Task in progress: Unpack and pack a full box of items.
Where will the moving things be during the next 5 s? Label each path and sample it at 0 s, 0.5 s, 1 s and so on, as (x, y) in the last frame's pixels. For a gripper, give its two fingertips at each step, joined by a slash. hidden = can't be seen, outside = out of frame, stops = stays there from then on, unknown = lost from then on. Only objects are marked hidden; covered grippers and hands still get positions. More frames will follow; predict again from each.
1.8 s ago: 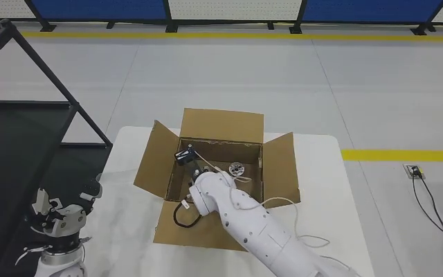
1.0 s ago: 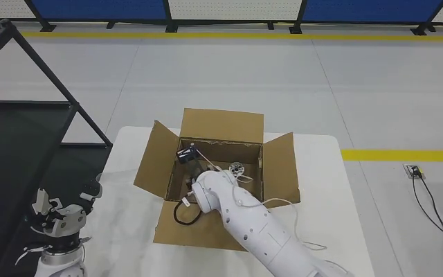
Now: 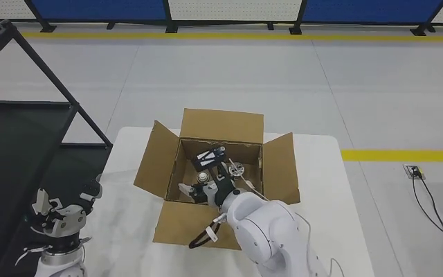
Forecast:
robot's left gripper: (97, 180)/(36, 192) (120, 176)/(77, 177) (157, 178)/(131, 176) (191, 184)/(179, 177) (196, 181)/(188, 171) (196, 182)/(190, 170) (196, 182)/(194, 169) (197, 183)/(196, 170) (194, 177)/(182, 169) (148, 201)/(113, 200) (149, 201)/(116, 198)
robot's right gripper: (178, 187)/(221, 166) (192, 174)/(230, 159) (280, 151)/(293, 158) (283, 154)/(293, 166) (246, 161)/(256, 167) (223, 165)/(240, 171) (220, 168)/(240, 174) (219, 168)/(241, 174) (220, 168)/(240, 171) (234, 163)/(247, 165) (235, 160)/(247, 164)

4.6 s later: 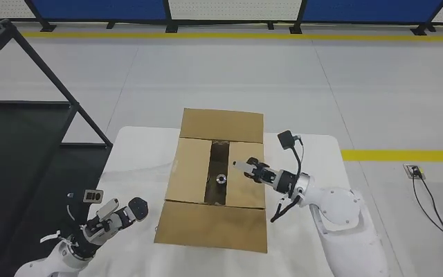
robot's left gripper: (146, 203)/(112, 202) (152, 201)/(122, 195) (154, 225)/(132, 218) (167, 235)/(157, 231) (177, 231)/(166, 232) (182, 216)/(165, 219) (185, 199)/(169, 202) (193, 182)/(188, 183) (201, 173)/(201, 169) (206, 167)/(208, 161) (188, 159)/(178, 154)
robot's right gripper: (234, 163)/(247, 165) (240, 150)/(251, 157) (260, 114)/(271, 127) (255, 115)/(266, 130) (260, 111)/(262, 126) (263, 111)/(263, 123) (258, 116)/(260, 124) (249, 125)/(257, 136) (240, 129)/(251, 150) (234, 138)/(245, 160) (239, 144)/(248, 165)

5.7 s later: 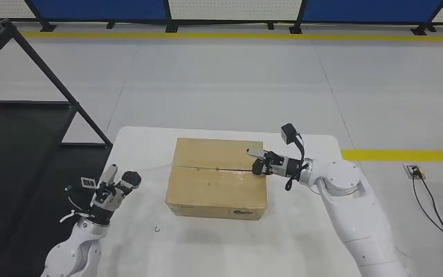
clear tape strip: (135, 174) (135, 174) (134, 173) (127, 160) (116, 138) (119, 127) (144, 138) (182, 169) (216, 196) stops
robot's left gripper: (136, 174)/(111, 166) (150, 188)/(136, 173) (155, 179)/(139, 161) (146, 163)/(125, 147) (142, 143)/(113, 130) (141, 139)/(115, 131) (159, 140)/(143, 137) (186, 149)/(181, 146) (185, 148)/(178, 146) (141, 152)/(115, 151) (146, 162)/(122, 159)
robot's right gripper: (248, 149)/(255, 166) (246, 150)/(252, 165) (245, 152)/(252, 167) (244, 152)/(251, 167) (244, 151)/(251, 167) (246, 150)/(253, 166) (248, 149)/(253, 166) (254, 152)/(255, 169) (263, 151)/(261, 169) (268, 157)/(263, 171) (283, 206)/(272, 202)

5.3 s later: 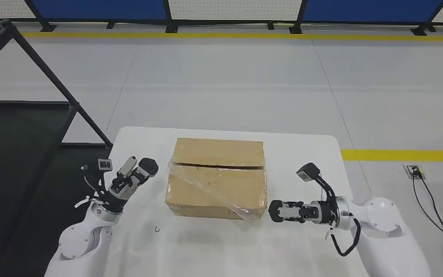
clear tape strip: (213, 193) (214, 194) (215, 195) (215, 195) (215, 195) (217, 183) (219, 171) (220, 166) stops
robot's left gripper: (154, 161)/(131, 159) (157, 158)/(136, 155) (155, 158)/(134, 155) (158, 159)/(137, 155) (154, 159)/(132, 156) (148, 162)/(125, 159) (149, 167)/(126, 164) (157, 170)/(137, 167) (161, 169)/(144, 166) (162, 168)/(145, 164) (163, 167)/(147, 163)
robot's right gripper: (280, 212)/(270, 209) (282, 212)/(266, 226) (265, 216)/(254, 230) (254, 223)/(253, 227) (253, 217)/(253, 217) (253, 200)/(253, 200) (261, 178)/(261, 178) (271, 167)/(271, 167) stops

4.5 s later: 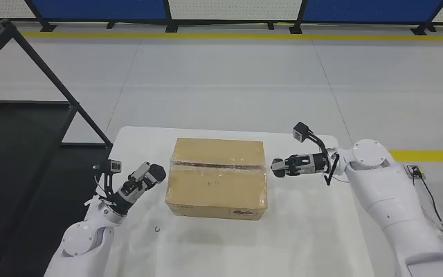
robot's left gripper: (162, 168)/(145, 164) (163, 167)/(147, 163) (162, 168)/(147, 163) (161, 168)/(145, 163) (160, 168)/(144, 164) (163, 168)/(146, 164) (177, 157)/(165, 151) (184, 155)/(175, 146) stops
robot's right gripper: (270, 167)/(270, 167) (269, 169)/(269, 169) (267, 169)/(269, 172) (269, 168)/(269, 168) (269, 168)/(269, 168) (269, 171)/(269, 171) (270, 170)/(270, 170) (269, 172)/(269, 172) (270, 174)/(270, 174) (270, 177)/(270, 177) (269, 173)/(269, 173)

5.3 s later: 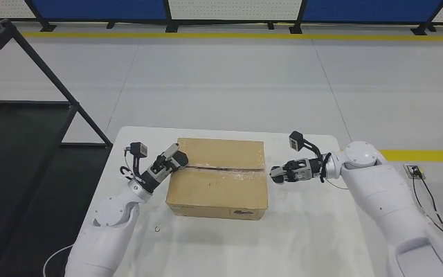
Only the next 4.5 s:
robot's left gripper: (184, 155)/(175, 144) (184, 155)/(175, 145) (184, 156)/(175, 145) (179, 152)/(164, 145) (170, 157)/(152, 151) (170, 159)/(151, 153) (169, 159)/(150, 154) (170, 159)/(152, 153) (168, 159)/(150, 153) (160, 159)/(138, 154)
robot's right gripper: (269, 174)/(269, 174) (267, 169)/(270, 178) (269, 165)/(271, 174) (278, 141)/(277, 153) (259, 152)/(260, 155) (252, 163)/(257, 166) (251, 158)/(257, 164) (248, 161)/(255, 166) (246, 166)/(246, 166) (237, 166)/(237, 166)

